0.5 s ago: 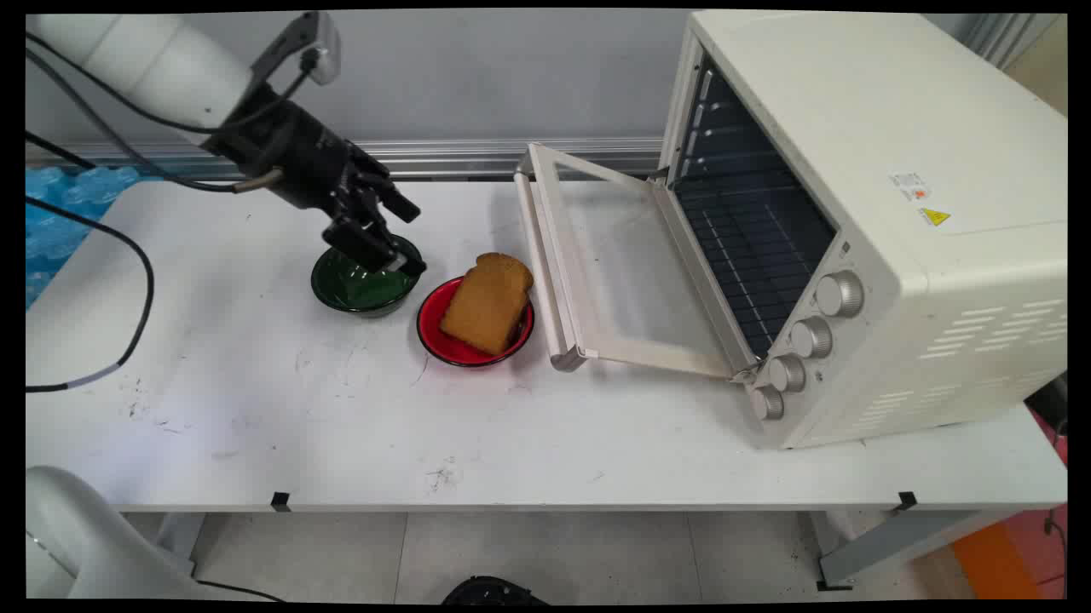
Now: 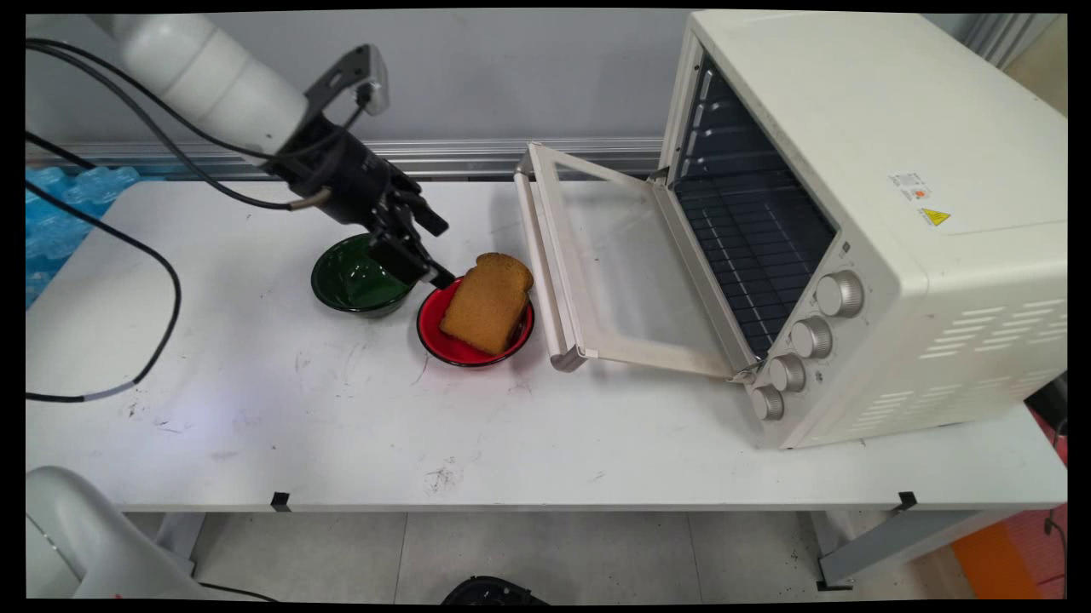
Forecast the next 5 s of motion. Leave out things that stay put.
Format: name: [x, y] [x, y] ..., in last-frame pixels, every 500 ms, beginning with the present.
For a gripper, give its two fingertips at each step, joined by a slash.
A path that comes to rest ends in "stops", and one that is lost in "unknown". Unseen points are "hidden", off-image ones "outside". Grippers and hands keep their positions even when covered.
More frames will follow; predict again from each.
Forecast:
toaster oven glass door: [619, 262] [619, 262] [619, 262] [619, 262] [619, 262] [620, 261] [621, 260] [624, 256] [633, 244] [649, 231] [663, 223]
black robot gripper: [450, 283]/[443, 228] [482, 295]/[475, 243] [515, 308]/[506, 257] [523, 312]/[517, 278] [532, 317]/[528, 300] [538, 315]/[534, 304] [542, 308]/[539, 298] [549, 296]/[545, 286] [568, 262]/[563, 254] [597, 232]/[591, 224] [619, 215]/[614, 206]

